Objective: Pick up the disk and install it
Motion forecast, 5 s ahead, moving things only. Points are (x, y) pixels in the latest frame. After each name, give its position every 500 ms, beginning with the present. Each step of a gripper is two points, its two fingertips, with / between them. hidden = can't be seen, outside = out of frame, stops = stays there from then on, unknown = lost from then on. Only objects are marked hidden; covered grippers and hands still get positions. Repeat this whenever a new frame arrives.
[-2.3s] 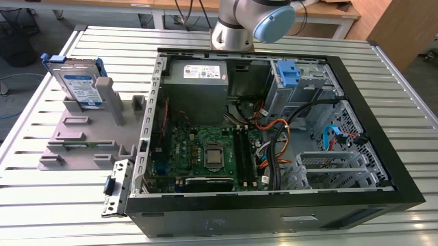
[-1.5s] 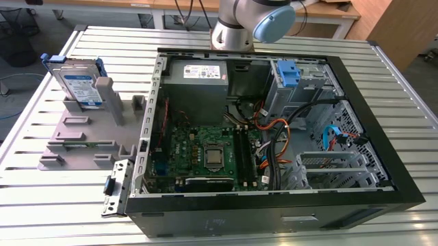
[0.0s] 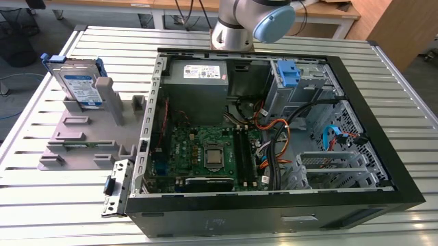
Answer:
black robot gripper: (36, 8)/(45, 1) (37, 9)/(45, 1) (38, 10)/(46, 2) (38, 11)/(46, 3) (40, 14)/(48, 5) (41, 15)/(49, 6) (42, 16)/(50, 7) (43, 18)/(50, 9) stops

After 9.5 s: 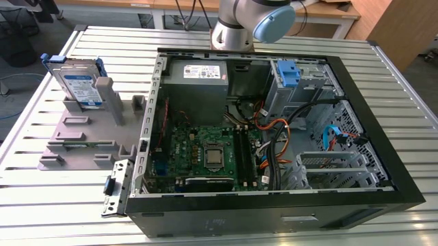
black robot gripper: (46, 22)/(53, 13) (47, 25)/(55, 16) (50, 29)/(57, 20) (52, 33)/(59, 25) (54, 37)/(61, 29) (55, 40)/(62, 32) (55, 41)/(61, 32) (54, 41)/(61, 32) (54, 42)/(61, 34) (56, 46)/(63, 37) (59, 50)/(65, 41)

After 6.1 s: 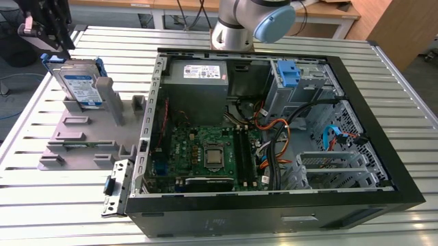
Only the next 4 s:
black robot gripper: (64, 58)/(70, 49) (64, 59)/(70, 48) (63, 60)/(70, 46) (63, 61)/(71, 47) (64, 62)/(72, 48) (65, 64)/(73, 50) (67, 66)/(74, 52) stops

